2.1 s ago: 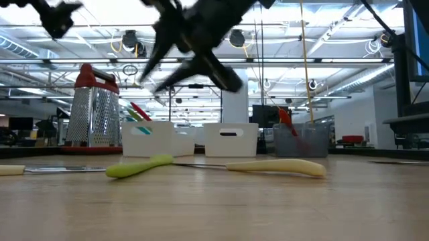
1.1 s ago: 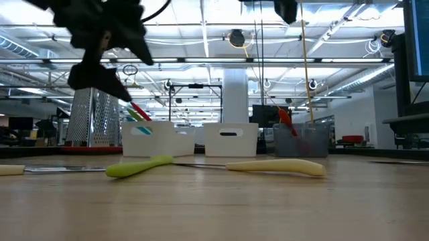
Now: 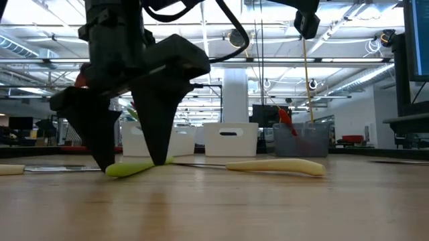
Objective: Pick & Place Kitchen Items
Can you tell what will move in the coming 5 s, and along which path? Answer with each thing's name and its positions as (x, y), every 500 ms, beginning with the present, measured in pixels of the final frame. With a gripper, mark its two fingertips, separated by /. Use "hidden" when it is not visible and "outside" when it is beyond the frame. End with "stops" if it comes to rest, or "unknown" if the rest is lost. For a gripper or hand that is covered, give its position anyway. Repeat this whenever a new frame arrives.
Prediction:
green plastic knife: (139, 166) (138, 166) (137, 165) (139, 160) (144, 152) (153, 135) (192, 49) hidden hidden hidden hidden
robot's left gripper: (104, 172)/(151, 166) (104, 190)/(147, 190) (114, 197)/(119, 197) (121, 178)/(125, 178) (116, 169)/(120, 169) (127, 147)/(132, 146) (183, 53)/(186, 49) outside outside outside outside
robot's right gripper: outside outside outside outside outside outside (269, 10)/(269, 22) outside/(264, 10) outside/(254, 11) outside/(235, 9) outside

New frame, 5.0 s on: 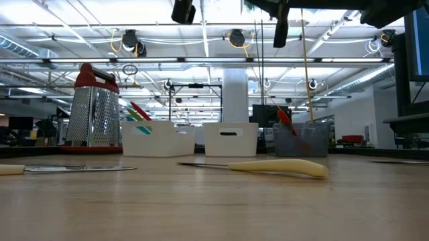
green plastic knife: hidden hidden (276, 39) (292, 65) (293, 91) (288, 111) (280, 126) stops
robot's left gripper: outside outside (224, 24)/(230, 1) (214, 45)/(221, 29) (210, 50)/(217, 36) (205, 60)/(211, 49) (204, 62)/(210, 52) (199, 64)/(204, 52) (202, 57)/(207, 44) (201, 51)/(204, 36) (201, 54)/(206, 41)
robot's right gripper: outside (238, 10)/(238, 14) (270, 50)/(271, 52) (283, 70)/(285, 72) (284, 99)/(286, 101) (287, 105)/(291, 108) (285, 102)/(294, 109) (283, 60)/(288, 69) (296, 22)/(296, 29) outside outside

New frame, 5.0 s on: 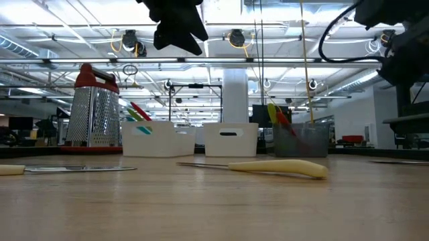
cream-handled knife: (422, 163) (422, 163) (422, 163) (422, 164) (395, 164) (385, 163) (375, 161) stops
robot's left gripper: (201, 54)/(206, 41) (203, 58)/(208, 47) (203, 60)/(208, 50) (203, 60)/(208, 51) (203, 61)/(208, 52) (203, 61)/(208, 52) (207, 57)/(211, 47) (192, 30)/(192, 15) (142, 21)/(137, 4) (125, 27)/(120, 10) (126, 30)/(122, 13)
robot's right gripper: outside outside outside outside (379, 168)/(383, 169) (323, 128)/(325, 130) (285, 95)/(286, 97) (281, 86)/(282, 90) (269, 52)/(271, 71) (281, 26)/(283, 43) (379, 99)/(387, 105)

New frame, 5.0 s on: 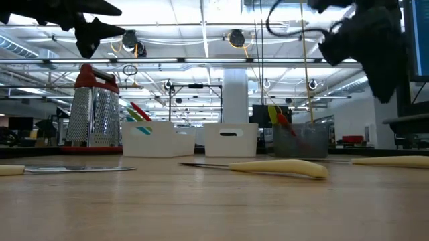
cream-handled knife: (375, 161) (375, 161) (380, 161) (384, 161) (384, 157) (341, 116) hidden hidden hidden (240, 4) (240, 31)
robot's left gripper: (126, 30)/(122, 13) (126, 32)/(121, 15) (123, 39)/(119, 22) stops
robot's right gripper: (375, 96)/(383, 102) (375, 124)/(383, 126) (393, 154)/(402, 153) (426, 179)/outside (418, 175)/(425, 175) (354, 129)/(360, 134) (263, 3)/(263, 12) outside outside outside (239, 22)/(240, 25)

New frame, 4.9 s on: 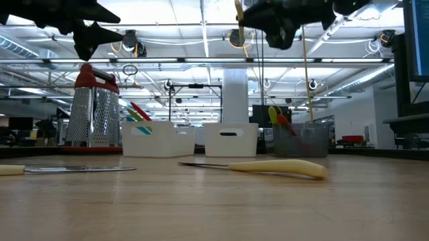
cream-handled knife: (241, 23) (235, 60) (229, 84) (227, 101) (221, 112) (220, 129) (226, 138) (228, 141) stops
robot's left gripper: (124, 37)/(121, 21) (126, 41)/(125, 27) (126, 41)/(125, 27) (126, 41)/(125, 27) (126, 41)/(125, 27) (126, 41)/(125, 27) (126, 41)/(125, 27) (126, 40)/(124, 24) (125, 40)/(124, 22) (126, 46)/(126, 28) (112, 66)/(112, 54)
robot's right gripper: (238, 16)/(239, 19) (221, 48)/(223, 50) (220, 76)/(222, 78) (223, 92)/(224, 95) (224, 93)/(225, 97) (224, 97)/(226, 100) (219, 78)/(219, 81) (214, 16)/(213, 21) outside outside outside

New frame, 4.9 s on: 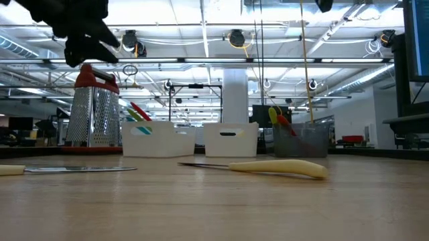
cream-handled knife: (13, 166) (13, 166) (13, 166) (13, 166) (13, 166) (13, 166) (13, 166) (13, 165) (34, 120) (96, 62) (160, 29)
robot's left gripper: (119, 61)/(120, 46) (68, 97)/(64, 88) outside outside outside outside outside outside outside (19, 74)/(19, 66) (148, 18)/(150, 9)
robot's right gripper: outside outside (316, 6)/(314, 12) (319, 7)/(316, 13) (319, 7)/(316, 13) (319, 5)/(317, 11) (320, 2)/(317, 8) stops

